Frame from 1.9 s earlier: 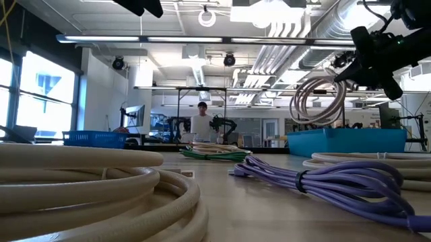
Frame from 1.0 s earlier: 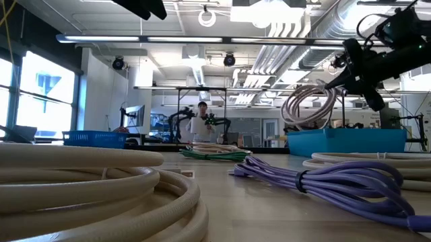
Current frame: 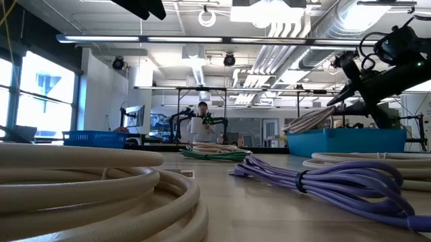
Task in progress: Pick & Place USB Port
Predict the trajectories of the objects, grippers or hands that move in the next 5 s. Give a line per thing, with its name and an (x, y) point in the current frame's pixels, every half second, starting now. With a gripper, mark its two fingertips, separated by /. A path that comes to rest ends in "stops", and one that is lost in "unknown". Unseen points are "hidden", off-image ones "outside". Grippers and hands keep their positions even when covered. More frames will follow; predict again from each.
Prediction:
coiled off-white cable: (310, 120) (310, 121) (312, 121) (316, 121) (324, 131) (326, 134) stops
robot's left gripper: (163, 17)/(148, 16) (163, 17)/(148, 16) (159, 18)/(143, 17) (158, 19)/(143, 18) (160, 19)/(145, 19) (160, 20)/(145, 19) (161, 22)/(147, 22) (161, 21)/(148, 22) (161, 22)/(147, 23) (159, 23)/(145, 24) (155, 31)/(141, 32)
robot's right gripper: (328, 104)/(332, 112) (329, 105)/(334, 113) (332, 106)/(338, 114) (336, 106)/(342, 113) (366, 100)/(375, 103) (352, 88)/(359, 93) (356, 46)/(353, 57) (368, 10)/(359, 24) outside outside outside

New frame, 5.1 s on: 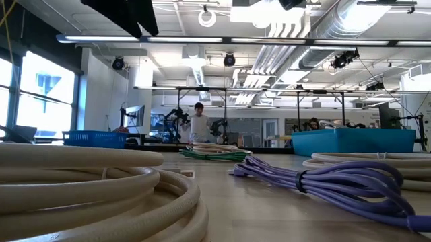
bundled green cable: (215, 155) (215, 155) (215, 155) (215, 155) (215, 155) (215, 155) (215, 155) (214, 155) (213, 155) (211, 153) (165, 98)
robot's left gripper: (155, 36)/(141, 38) (138, 71)/(121, 75) (128, 48)/(114, 54) (127, 35)/(115, 42) (128, 35)/(115, 42) (126, 36)/(113, 42) (126, 36)/(114, 42) (126, 36)/(114, 42) (128, 35)/(116, 41) (132, 32)/(121, 39) (153, 21)/(141, 28)
robot's right gripper: outside (241, 5)/(240, 10) (249, 50)/(251, 52) (240, 96)/(240, 96) (235, 115)/(237, 114) (228, 112)/(231, 113) (221, 123)/(226, 123) (228, 150)/(232, 149) (232, 158)/(234, 157) (228, 154)/(230, 153) (193, 102)/(194, 102)

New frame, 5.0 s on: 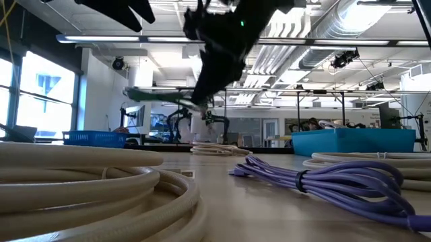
bundled green cable: (165, 98) (170, 72) (175, 46) (174, 33) (165, 38) (156, 43) (145, 49) (130, 57) (115, 64) (111, 82) (108, 102)
robot's left gripper: (153, 21)/(141, 28) (156, 35)/(143, 44) (156, 35)/(143, 44) (155, 36)/(142, 44) (150, 38)/(149, 39) (141, 44)/(141, 45) (117, 51)/(116, 52) (113, 51)/(113, 51) (113, 67)/(114, 67) (110, 105)/(110, 105) (107, 118)/(107, 118)
robot's right gripper: (193, 102)/(194, 102) (190, 65)/(192, 66) (191, 56)/(193, 57) (194, 32)/(196, 33) (194, 32)/(196, 33) (186, 23)/(193, 30) (236, 35)/(246, 30) (261, 44)/(271, 37) (272, 64)/(282, 55) (282, 80)/(290, 70) (281, 82)/(290, 72)

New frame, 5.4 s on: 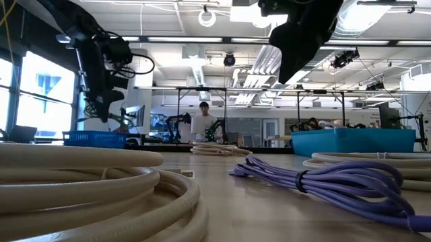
bundled green cable: (106, 118) (110, 132) stops
robot's left gripper: (104, 120)/(106, 120) (104, 118)/(108, 121) (117, 107)/(118, 107) (116, 69)/(110, 65) (116, 42)/(103, 33) (123, 54)/(107, 42) (138, 59)/(110, 33) (121, 52)/(82, 16) (131, 80)/(91, 68) (111, 117)/(72, 106) (124, 122)/(81, 114)
robot's right gripper: (282, 83)/(290, 74) (281, 82)/(289, 74) (280, 80)/(287, 72) (280, 81)/(287, 73) (279, 81)/(286, 73) (280, 82)/(287, 74) (281, 83)/(287, 75) (280, 83)/(287, 75) (284, 84)/(290, 77) (303, 83)/(306, 76) (338, 75)/(333, 69)

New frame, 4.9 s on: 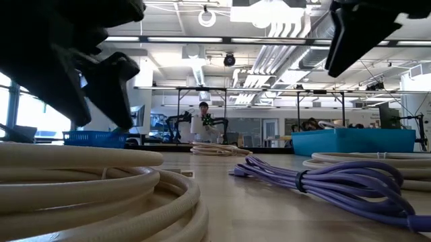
coiled off-white cable: (94, 195) (94, 188) (91, 176) (98, 111) (114, 24) (179, 48) (223, 23) (239, 12) (249, 10) (254, 11) (258, 13)
robot's left gripper: (125, 121)/(83, 113) (115, 160)/(53, 161) (115, 182)/(84, 191) (145, 132)/(138, 134) outside (211, 6)/(207, 13) outside outside outside outside outside
robot's right gripper: (330, 78)/(327, 71) (373, 65)/(361, 60) (388, 57)/(373, 52) (374, 42)/(359, 39) outside outside outside outside outside outside outside

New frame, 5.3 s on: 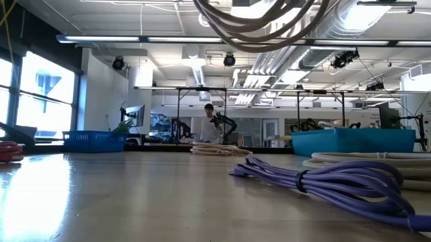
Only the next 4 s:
coiled off-white cable: (261, 13) (266, 16) (320, 26) (323, 34) (328, 63) (343, 93) (356, 120) (357, 126) (356, 126)
robot's right gripper: outside outside (335, 5)/(335, 5) (331, 17)/(332, 17) (329, 50)/(330, 50) (332, 80)/(333, 79) (352, 117)/(353, 116) (349, 127)/(353, 119) (332, 103)/(339, 93)

